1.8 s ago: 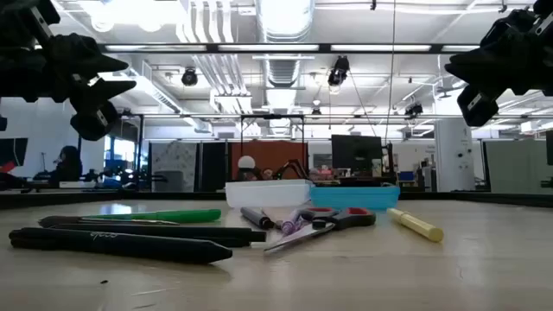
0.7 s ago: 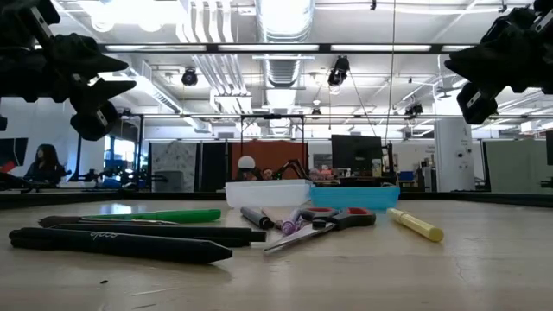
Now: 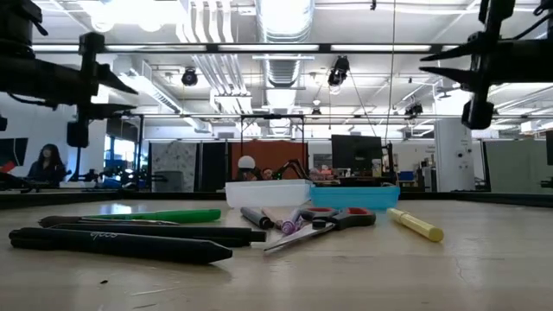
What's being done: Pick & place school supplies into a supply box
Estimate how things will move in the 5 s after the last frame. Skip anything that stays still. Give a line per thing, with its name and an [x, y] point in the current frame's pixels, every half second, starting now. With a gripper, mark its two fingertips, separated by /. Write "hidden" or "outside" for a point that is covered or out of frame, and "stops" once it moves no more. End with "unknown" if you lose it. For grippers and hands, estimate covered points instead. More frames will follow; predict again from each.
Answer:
green pen: [151, 216] [151, 216] [151, 216] [151, 216] [151, 216] [151, 216] [151, 216] [151, 216] [151, 216] [151, 216] [178, 191]
dark marker: hidden hidden hidden hidden [550, 219] [420, 144] hidden hidden hidden hidden hidden
robot's left gripper: [135, 105]/[137, 96] [149, 108]/[150, 97] [147, 115]/[148, 104] [147, 122]/[148, 111] [148, 120]/[149, 110] [149, 119]/[150, 108] [149, 116]/[150, 106] [146, 115]/[146, 104] [130, 146]/[132, 135] [153, 151]/[151, 144] [167, 216]/[167, 216]
robot's right gripper: [417, 64]/[417, 68] [462, 122]/[466, 128] outside outside outside [376, 135]/[377, 135] [278, 123]/[281, 126] [268, 155]/[277, 159] [321, 109]/[335, 116] [404, 126]/[412, 129] [448, 138]/[453, 141]

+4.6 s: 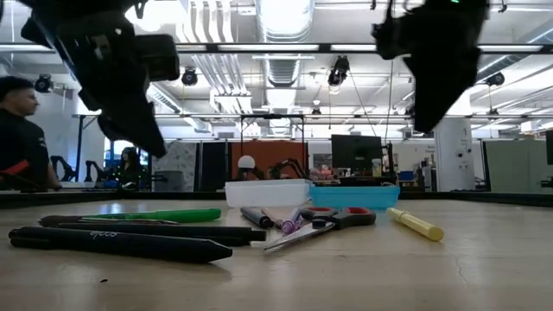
green pen: [151, 216] [184, 184] [217, 153] [244, 128] hidden hidden hidden hidden hidden hidden hidden
robot's left gripper: [161, 153]/[159, 146] [165, 229]/[165, 230] [183, 231]/[184, 231] [263, 119]/[264, 118] [272, 162]/[277, 159] [266, 107]/[271, 102] [216, 100]/[220, 92] [186, 93]/[189, 83] [186, 93]/[190, 82] [189, 87]/[196, 76] [175, 100]/[179, 90]
robot's right gripper: [419, 131]/[426, 133] [449, 137]/[455, 140] [436, 133]/[446, 136] [416, 116]/[432, 123] [415, 115]/[433, 123] [416, 123]/[432, 130] [446, 134]/[460, 145] [424, 107]/[434, 126] [426, 107]/[429, 125] [452, 96]/[442, 116] [437, 86]/[426, 115]

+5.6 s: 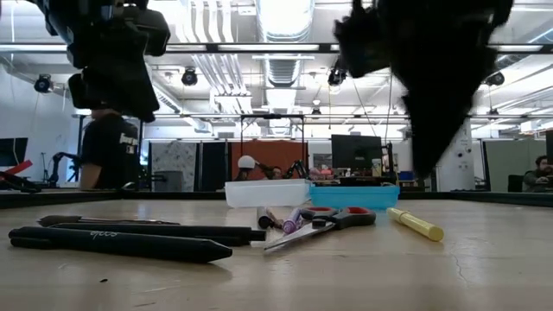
yellow highlighter: [416, 225] [416, 225] [416, 225] [416, 215] [416, 204] [381, 173] [323, 127] hidden hidden hidden hidden
robot's left gripper: [151, 113]/[153, 106] [160, 107]/[162, 100] [160, 107]/[159, 101] [155, 112]/[154, 107] [149, 117]/[149, 112] [162, 113]/[163, 108] [176, 113]/[179, 108] [173, 118]/[176, 113] stops
robot's right gripper: [420, 171]/[424, 177] [411, 168]/[452, 179] [390, 187]/[433, 192] [389, 235]/[420, 230] [437, 235]/[439, 234] [372, 108]/[373, 108] [316, 111]/[317, 111] [270, 162]/[276, 166] [287, 114]/[292, 122] [348, 167]/[334, 164] [355, 217]/[329, 210]

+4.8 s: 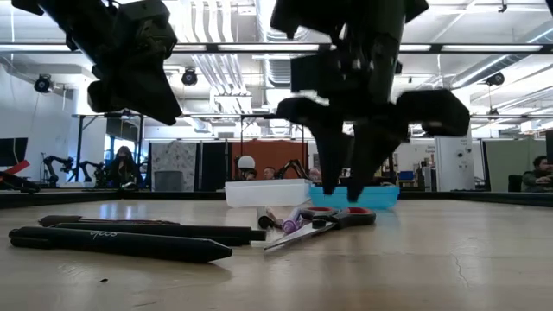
red and grey scissors: [323, 225] [321, 222] [318, 218] [305, 118] [277, 155] hidden hidden hidden hidden hidden hidden
purple pen: [293, 221] [281, 218] [270, 215] stops
grey and black marker: [263, 218] [246, 216] [229, 213] stops
wooden pencil: [272, 219] [258, 216] [245, 214] stops
dark pen with metal clip: [109, 223] [113, 221] [118, 219] [123, 219] stops
black pen with white logo: [157, 234] [132, 230] [106, 226] stops
clear supply box with blue lid: [312, 195] [312, 195] [312, 195] [312, 195] [312, 195] [316, 195] [325, 195] stops
robot's left gripper: [174, 118]/[177, 112] [174, 118]/[178, 112] [173, 118]/[178, 112] [175, 117]/[179, 110] [177, 109]/[181, 102] [168, 102]/[171, 94] [171, 102]/[174, 95] [171, 102]/[174, 94] [171, 102]/[175, 95] [174, 100]/[178, 92] [194, 80]/[198, 69]
robot's right gripper: [348, 199]/[330, 194] [356, 230]/[328, 223] [367, 231]/[360, 230] [350, 97]/[350, 102] [261, 147]/[266, 151] [279, 178]/[287, 182] [283, 182]/[298, 187] [263, 111]/[276, 118] [325, 96]/[324, 101] [391, 132]/[376, 135] [423, 137]/[403, 139]

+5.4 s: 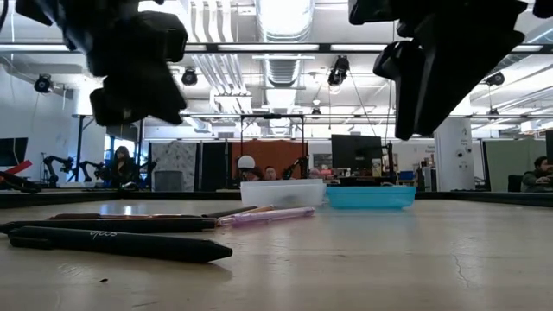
dark pen with metal clip: [123, 219] [123, 219] [123, 219] [123, 219] [123, 219] [128, 220] [137, 217] [147, 213] [264, 89] hidden hidden
black pen with white logo: [106, 226] [106, 226] [106, 226] [106, 226] [106, 226] [110, 227] [106, 228] [94, 228] stops
robot's left gripper: [174, 117]/[177, 108] [167, 120]/[167, 111] [171, 120]/[171, 112] [173, 118]/[170, 113] [145, 144]/[138, 140] [137, 192]/[125, 191] [128, 230]/[119, 232] [157, 207]/[157, 207] [265, 110]/[265, 109] [281, 159]/[287, 153] [224, 85]/[229, 78]
robot's right gripper: [420, 134]/[404, 138] [414, 130]/[399, 135] [403, 129]/[390, 134] [422, 139]/[404, 144] [451, 144]/[427, 149] [451, 144]/[431, 150] [451, 144]/[431, 150] [417, 109]/[415, 116] [415, 80]/[427, 86] [415, 80]/[426, 86] [355, 124]/[346, 127]

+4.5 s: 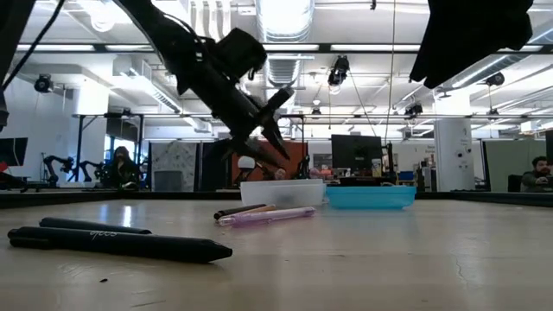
grey and black marker: [239, 212] [239, 212] [239, 212] [239, 212] [239, 212] [239, 212] [239, 212] [239, 212] [234, 210] [267, 127] [278, 182]
wooden pencil: [245, 214] [245, 214] [245, 214] [245, 214] [245, 214] [245, 214] [247, 214] [251, 214] [274, 216] [316, 218] [337, 219]
robot's left gripper: [281, 159]/[287, 153] [224, 85]/[229, 78] [175, 87]/[180, 77] [166, 87]/[170, 77] [169, 87]/[173, 78] [179, 85]/[183, 77] [205, 159]/[211, 154] [234, 208]/[242, 205] [217, 225]/[218, 225] [271, 116]/[271, 116] [269, 157]/[273, 154]
robot's right gripper: [415, 80]/[426, 86] [355, 124]/[346, 127] [302, 176]/[287, 170] [315, 237]/[310, 234] [307, 130]/[308, 130] [278, 152]/[284, 156] [297, 125]/[312, 133] [350, 124]/[366, 130] [373, 133]/[391, 139] [367, 120]/[384, 126] [367, 111]/[384, 118]

